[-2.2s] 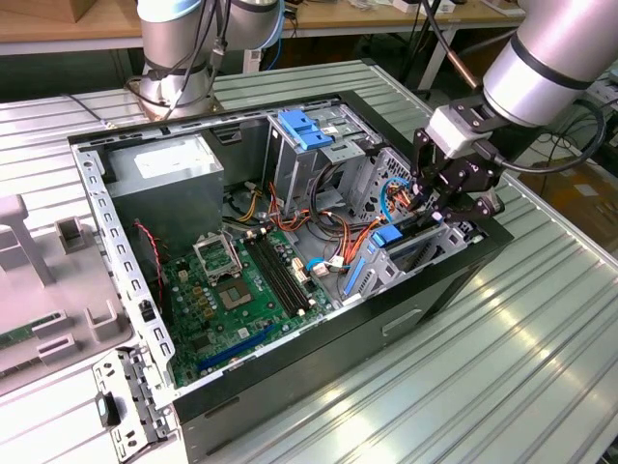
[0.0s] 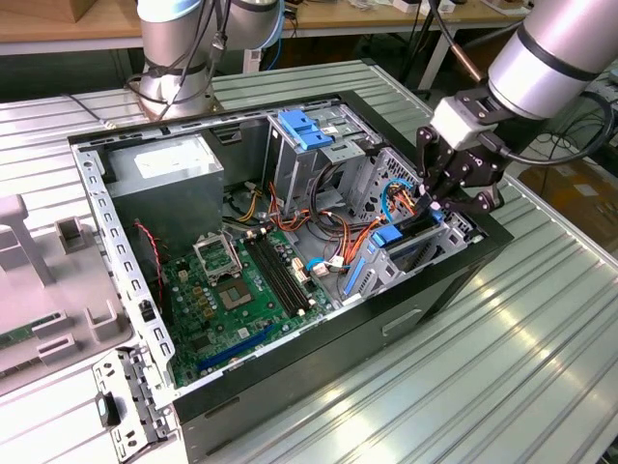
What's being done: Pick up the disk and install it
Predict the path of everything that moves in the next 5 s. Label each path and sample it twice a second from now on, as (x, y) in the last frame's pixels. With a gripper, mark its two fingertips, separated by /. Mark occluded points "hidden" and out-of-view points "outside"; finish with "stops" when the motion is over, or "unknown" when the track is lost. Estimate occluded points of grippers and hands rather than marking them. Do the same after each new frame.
gripper: (423, 209)/(423, 210) (422, 210)/(422, 211) (421, 211)/(421, 211) (427, 205)/(427, 205) (433, 199)/(433, 199) (437, 195)/(437, 195) (437, 194)/(438, 195) (437, 194)/(438, 195) (434, 190)/(441, 199) (431, 184)/(446, 204) (432, 179)/(447, 198)

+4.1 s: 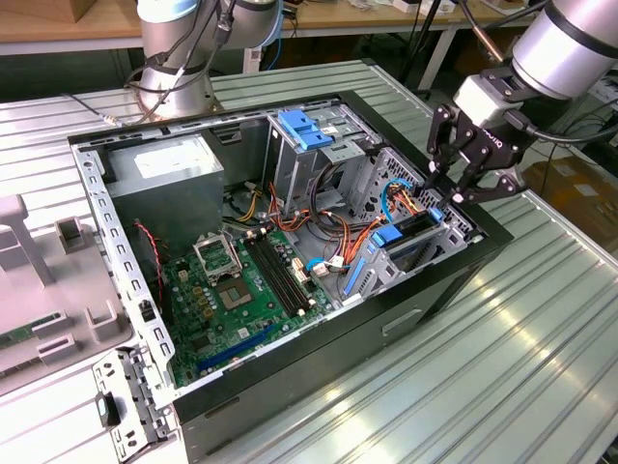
gripper: (433, 188)/(442, 201) (431, 183)/(446, 203) (431, 179)/(447, 198) (426, 179)/(441, 199) (418, 181)/(433, 201) (416, 184)/(431, 204) (415, 184)/(431, 204) (421, 193)/(424, 196) (422, 195)/(423, 195) (421, 193)/(424, 198) (417, 190)/(427, 203)

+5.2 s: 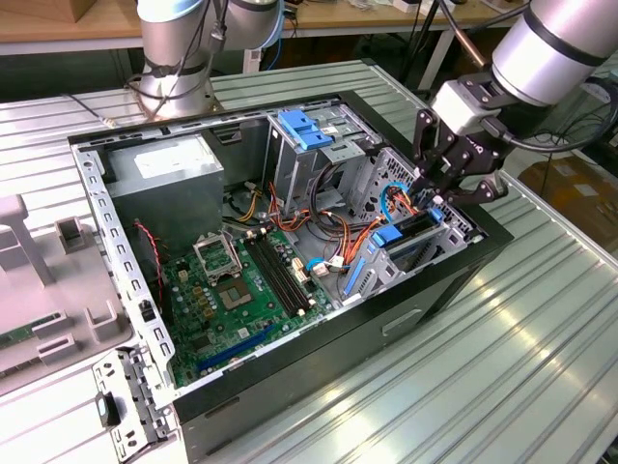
gripper: (416, 192)/(425, 205) (416, 193)/(425, 205) (419, 197)/(421, 201) (419, 198)/(421, 201) (417, 198)/(420, 202) (413, 203)/(416, 207) (413, 205)/(416, 209) (415, 208)/(417, 212) (415, 211)/(418, 214) stops

